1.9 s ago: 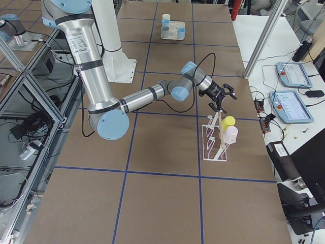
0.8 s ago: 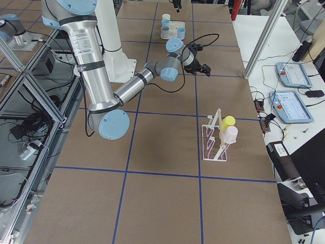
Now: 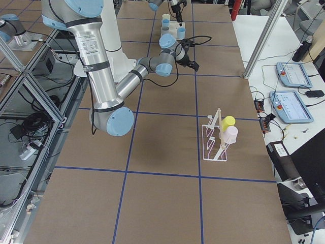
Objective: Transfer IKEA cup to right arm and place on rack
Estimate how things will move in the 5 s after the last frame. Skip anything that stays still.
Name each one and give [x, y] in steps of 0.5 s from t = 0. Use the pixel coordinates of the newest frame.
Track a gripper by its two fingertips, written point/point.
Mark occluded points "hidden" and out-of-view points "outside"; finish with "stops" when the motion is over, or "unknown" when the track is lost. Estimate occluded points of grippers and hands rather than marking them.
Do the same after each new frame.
light blue cup: [181, 34] [181, 34] [181, 34] [181, 34] [182, 29] [183, 25] [182, 24] [178, 27] [174, 29] [171, 33] [168, 36]
robot's left gripper: [182, 23]/[181, 26] [183, 25]/[182, 28] [182, 28]/[182, 29] [182, 28]/[182, 29] [183, 26]/[183, 26] [183, 19]/[183, 19] [183, 18]/[183, 18] [177, 23]/[177, 23] [174, 28]/[174, 28] [170, 32]/[170, 32] [167, 36]/[167, 36]
robot's right gripper: [186, 67]/[197, 70] [185, 67]/[196, 70] [185, 67]/[196, 71] [185, 67]/[196, 71] [184, 67]/[195, 70] [180, 65]/[191, 68] [172, 60]/[183, 63] [166, 53]/[177, 56] [162, 49]/[173, 52] stops

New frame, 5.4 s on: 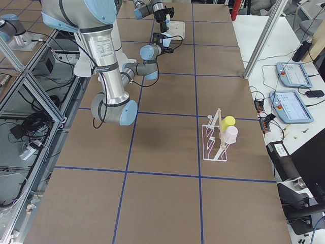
light blue cup: [167, 40] [167, 42] [167, 44] [167, 45] [171, 49] [181, 56] [191, 69] [200, 85] [212, 100] [226, 114] [234, 124]
robot's left gripper: [166, 39]/[166, 39] [166, 42]/[166, 41] [166, 42]/[166, 42] [166, 42]/[166, 40] [170, 38]/[170, 36] [174, 24]/[172, 26] [179, 7]/[175, 12] outside/[176, 5] stops
robot's right gripper: [161, 46]/[171, 49] [160, 46]/[171, 49] [161, 46]/[170, 48] [160, 47]/[168, 49] [164, 51]/[172, 53] [177, 60]/[185, 61] [188, 70]/[197, 67] [200, 92]/[210, 85] [213, 108]/[222, 99] [227, 122]/[235, 112] [239, 131]/[246, 121]

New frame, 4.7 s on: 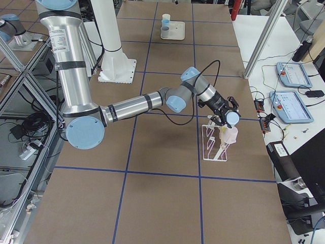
light blue cup: [232, 119] [236, 127] [241, 134] [241, 138] [239, 140] [237, 143] [236, 143] [236, 143] [235, 144] [232, 146] [231, 147]
robot's right gripper: [231, 127]/[239, 118] [242, 135]/[250, 125] [243, 143]/[250, 133] [241, 146]/[248, 136] [238, 149]/[245, 139] [237, 151]/[244, 141] [237, 151]/[244, 141] [236, 151]/[243, 141] [236, 150]/[243, 139] [234, 150]/[243, 136] [235, 135]/[244, 122]

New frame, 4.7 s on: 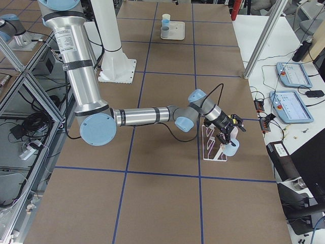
cream white cup: [166, 19] [166, 19] [166, 19] [166, 19] [166, 19] [166, 19] [166, 19] [166, 19] [167, 18] [169, 14] [175, 6]
robot's left gripper: [181, 0]/[177, 5] [181, 1]/[177, 5] [182, 2]/[178, 7] [179, 4]/[176, 9] [173, 6]/[171, 11] [171, 9]/[168, 13] [169, 12]/[166, 16] [168, 15]/[167, 16] [168, 15]/[168, 15] [170, 11]/[170, 11] outside
robot's right gripper: [235, 146]/[244, 132] [230, 128]/[241, 115] [211, 109]/[225, 102] [189, 84]/[203, 85] [181, 75]/[192, 79] [177, 74]/[188, 78] [176, 75]/[187, 79] [176, 75]/[187, 78] [176, 74]/[188, 78] [174, 71]/[186, 75] [170, 62]/[181, 65]

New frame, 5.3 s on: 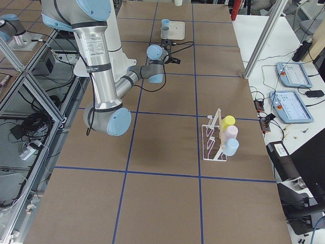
cream white cup: [178, 1] [176, 7] [171, 14] [163, 22] [161, 30] [161, 34] [161, 37] stops
robot's left gripper: outside outside [171, 12]/[171, 12] [165, 20]/[165, 20] [163, 28]/[163, 27] [164, 33]/[164, 33] [163, 35]/[163, 35] [162, 34]/[162, 34] [161, 37]/[161, 36] stops
robot's right gripper: [166, 59]/[177, 62] [161, 52]/[171, 55] [155, 46]/[165, 49] [152, 45]/[163, 48] [152, 44]/[163, 46] [152, 43]/[163, 46] [152, 43]/[163, 45] [152, 43]/[163, 45] [153, 43]/[164, 45] [154, 43]/[164, 45] [156, 44]/[164, 46]

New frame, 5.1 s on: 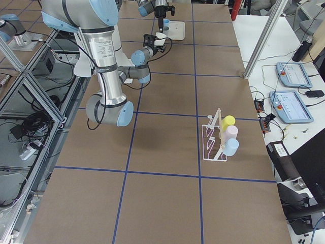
cream white cup: [160, 40] [165, 44] [172, 50] [182, 59] [193, 70] [201, 89] [209, 108] [213, 121] [211, 124] [210, 126] [209, 129]
robot's left gripper: [161, 37]/[161, 36] [163, 36]/[162, 33] [169, 30]/[168, 30] [175, 15]/[172, 19] [180, 2]/[176, 7] outside/[176, 1] stops
robot's right gripper: [156, 44]/[164, 46] [159, 45]/[166, 47] [167, 55]/[174, 57] [178, 69]/[185, 69] [190, 77]/[198, 73] [204, 98]/[212, 90] [210, 118]/[218, 109] [213, 127]/[221, 118] [211, 129]/[218, 120] stops

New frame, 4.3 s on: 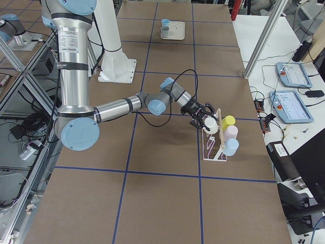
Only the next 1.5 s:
cream white cup: [210, 126] [209, 128] [208, 130] [207, 132]
robot's right gripper: [210, 131]/[218, 122] [211, 132]/[218, 123] [212, 130]/[219, 122] [212, 127]/[220, 115]

